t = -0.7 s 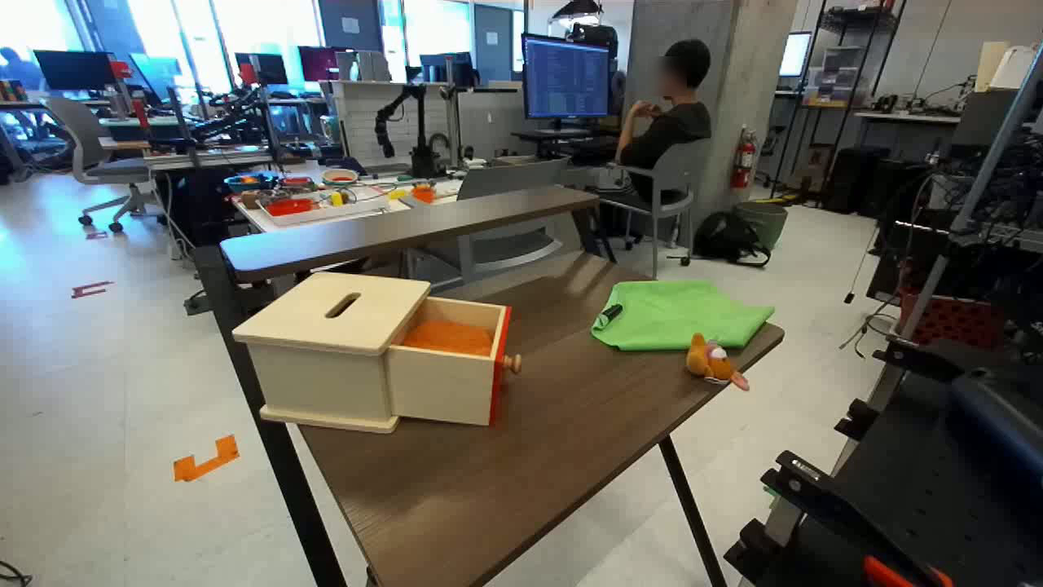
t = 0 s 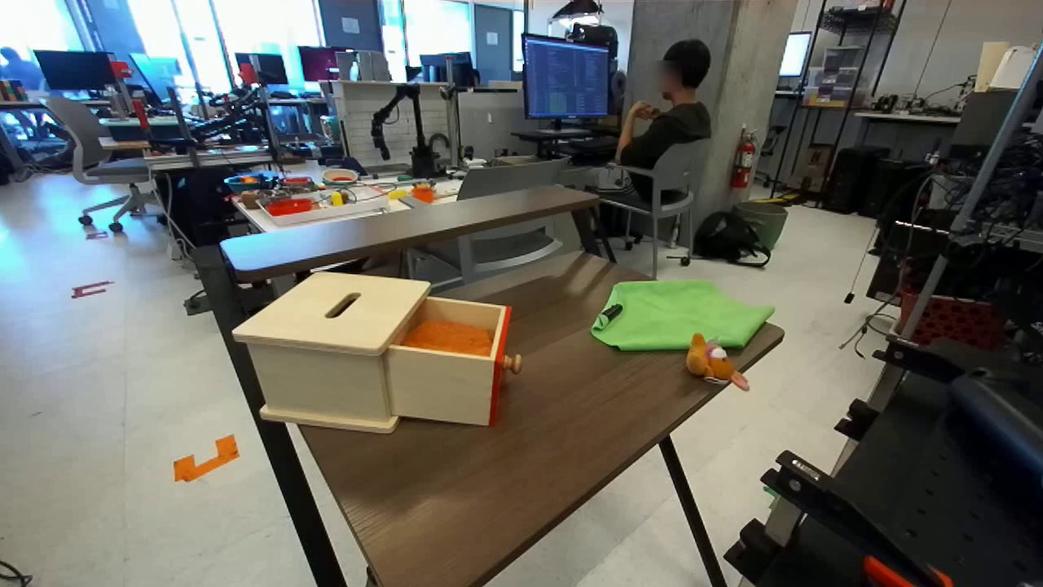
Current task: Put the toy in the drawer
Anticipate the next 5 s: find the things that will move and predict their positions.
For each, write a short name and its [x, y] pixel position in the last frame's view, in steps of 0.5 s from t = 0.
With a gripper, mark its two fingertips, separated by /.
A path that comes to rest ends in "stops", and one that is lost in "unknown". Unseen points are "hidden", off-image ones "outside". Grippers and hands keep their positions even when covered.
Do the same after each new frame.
orange plush toy: [714, 362] [714, 362] [714, 362] [714, 362] [714, 362] [714, 362] [711, 364] [703, 367] [695, 371] stops
gripper: outside outside outside outside [847, 188]/[775, 189] [776, 305]/[710, 308] [722, 352]/[659, 353] [696, 370]/[658, 370] [670, 343]/[669, 343] [689, 339]/[666, 339] [722, 346]/[662, 347]

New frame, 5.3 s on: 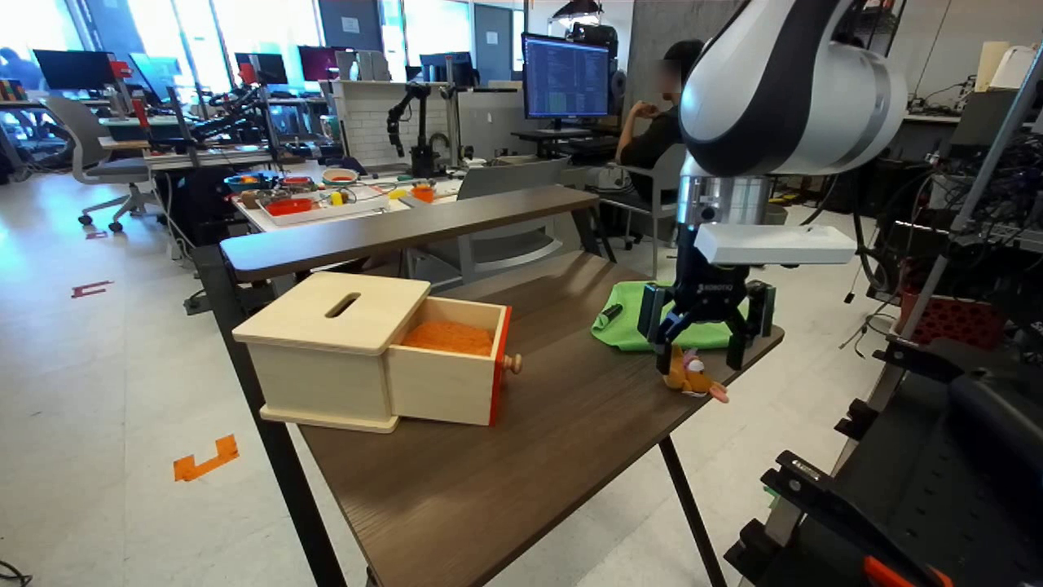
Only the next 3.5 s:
orange plush toy: [691, 373] [691, 375] [690, 369] [670, 334] [647, 295] [579, 275] [494, 284] [479, 317]
gripper: [732, 367]/[666, 372] [721, 390]/[692, 393] [708, 387]/[707, 387] [702, 374]/[701, 374] [668, 307]/[668, 307] [606, 286]/[605, 286] [524, 297]/[523, 297] [500, 336]/[500, 336]

